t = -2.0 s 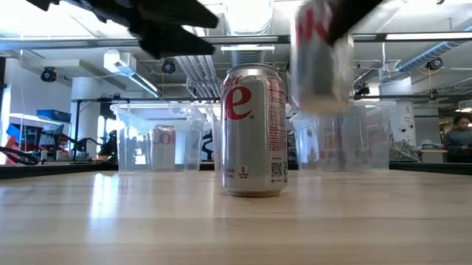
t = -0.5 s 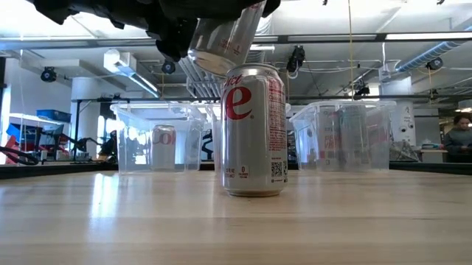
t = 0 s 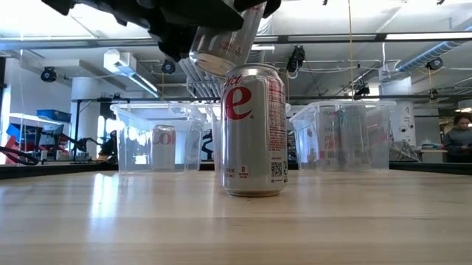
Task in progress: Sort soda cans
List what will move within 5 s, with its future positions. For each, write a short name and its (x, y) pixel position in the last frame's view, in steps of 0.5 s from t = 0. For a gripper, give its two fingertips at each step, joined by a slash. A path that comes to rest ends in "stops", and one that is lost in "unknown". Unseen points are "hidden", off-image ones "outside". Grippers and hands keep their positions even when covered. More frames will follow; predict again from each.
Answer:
silver Diet Coke can: (232, 24) (230, 15) (228, 6) (228, 0) (231, 1) (234, 7) (240, 19) (239, 23) (238, 24) (238, 22) (224, 17)
left gripper: (243, 24)/(232, 46) (235, 15)/(226, 30) (226, 6)/(221, 15) (224, 0)/(220, 4) (228, 0)/(223, 4) (228, 0)/(224, 10) (231, 0)/(226, 16) (230, 0)/(226, 16) (230, 0)/(226, 16) (230, 0)/(226, 15) (215, 0)/(214, 10)
right gripper: (236, 9)/(240, 22) (241, 10)/(245, 14) (246, 11)/(250, 5) (235, 10)/(241, 0) (214, 14)/(232, 0) (228, 33)/(250, 21) (254, 56)/(264, 63) (256, 60)/(268, 65) (254, 58)/(266, 64) (253, 52)/(268, 59) (263, 36)/(274, 34)

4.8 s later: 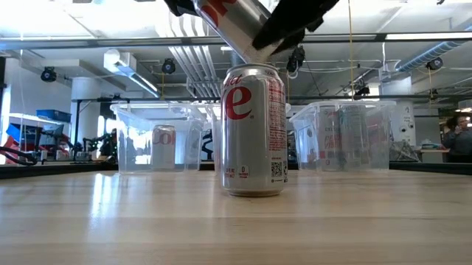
silver Diet Coke can: (237, 21) (204, 10) (169, 64) (158, 104) (156, 124) (154, 139) (154, 143) (151, 145) stops
left gripper: (230, 0)/(226, 15) (193, 0)/(196, 3) (167, 55)/(164, 59) (159, 95)/(156, 97) (157, 116)/(155, 117) (154, 131)/(153, 131) (152, 136)/(153, 135) (149, 137)/(153, 136) (160, 103)/(160, 104) (188, 79)/(184, 81) (222, 75)/(215, 79)
right gripper: (254, 47)/(270, 55) (277, 18)/(280, 1) (297, 52)/(299, 34) (306, 67)/(305, 50) (309, 69)/(309, 52) (310, 68)/(313, 51) (310, 68)/(312, 51) (309, 68)/(310, 49) (297, 61)/(296, 61) (299, 62)/(299, 73) (316, 71)/(318, 78)

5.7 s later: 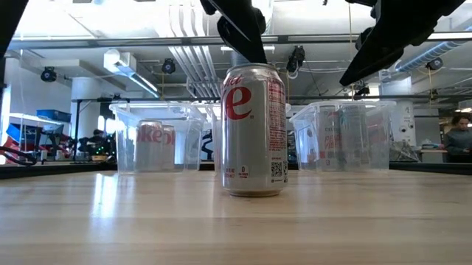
silver Diet Coke can: (254, 130) (254, 130) (254, 130) (254, 130) (254, 125) (249, 110) (228, 53) (210, 56) (193, 73) (183, 89) (183, 102)
left gripper: (268, 71)/(258, 77) (269, 71)/(258, 78) (255, 75)/(249, 87) (268, 89)/(258, 97) (262, 95)/(255, 100) (254, 90)/(248, 93) (232, 41)/(226, 47) (214, 47)/(209, 53) (197, 67)/(192, 71) (186, 84)/(182, 87) (186, 98)/(182, 100)
right gripper: (340, 82)/(344, 86) (344, 91)/(349, 95) (347, 96)/(352, 99) (345, 95)/(350, 98) (344, 94)/(349, 97) (343, 92)/(347, 96) (341, 88)/(344, 91) (330, 88)/(335, 92) (317, 90)/(324, 93) (310, 91)/(317, 94) (310, 91)/(316, 94)

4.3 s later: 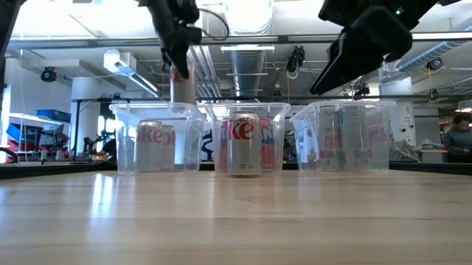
silver Diet Coke can: (183, 83) (183, 97) (182, 111) (182, 124) (181, 139) (179, 146) stops
left gripper: (187, 79)/(182, 82) (186, 92)/(182, 94) (185, 106)/(182, 107) (184, 119)/(181, 120) (186, 131)/(182, 131) (186, 133)/(180, 131) (192, 114)/(186, 114) (221, 49)/(218, 64) (202, 63)/(206, 81) (218, 97)/(216, 107) (227, 104)/(222, 112)
right gripper: (310, 91)/(318, 94) (310, 91)/(316, 94) (310, 91)/(315, 94) (310, 91)/(313, 94) (310, 91)/(313, 94) (310, 91)/(313, 94) (310, 91)/(313, 94) (309, 91)/(313, 94) (279, 104)/(283, 107) (259, 125)/(262, 126) (246, 127)/(251, 129)

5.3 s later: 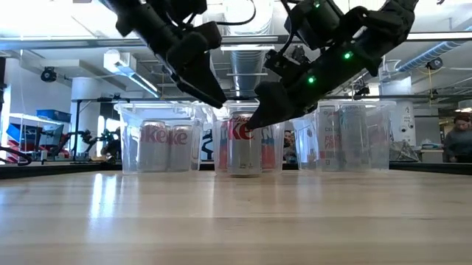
silver Diet Coke can: (244, 144) (232, 144) (223, 144) (215, 144) (217, 143) (221, 142) (224, 142) (218, 130) (200, 100) (182, 71) (180, 86)
left gripper: (226, 101)/(221, 108) (198, 119)/(197, 121) (201, 119)/(197, 122) (203, 120)/(198, 123) (221, 125)/(211, 124) (225, 121)/(212, 122) (229, 124)/(214, 125) (226, 122)/(213, 121) (208, 91)/(196, 92) (189, 60)/(179, 63) (186, 76)/(178, 79)
right gripper: (246, 127)/(251, 129) (235, 130)/(239, 130) (230, 123)/(236, 126) (225, 116)/(234, 122) (236, 133)/(243, 137) (247, 130)/(252, 134) (258, 130)/(263, 134) (267, 138)/(270, 141) (267, 138)/(271, 141) (268, 139)/(272, 142) (271, 141)/(275, 144)

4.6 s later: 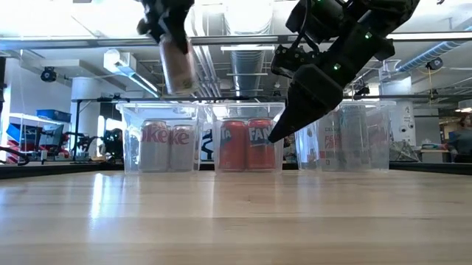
silver Diet Coke can: (178, 65) (180, 92) (181, 119) (180, 128) (178, 138) (178, 142) (178, 145) stops
left gripper: (186, 54)/(176, 57) (187, 82)/(178, 85) (187, 110)/(181, 112) (186, 120)/(180, 121) (184, 130)/(178, 130) (184, 130)/(178, 129) (184, 130)/(178, 129) (186, 90)/(178, 98) (182, 68)/(176, 79) (161, 104)/(158, 105) (155, 110)/(152, 112)
right gripper: (268, 139)/(272, 142) (271, 141)/(275, 144) (274, 144)/(278, 146) stops

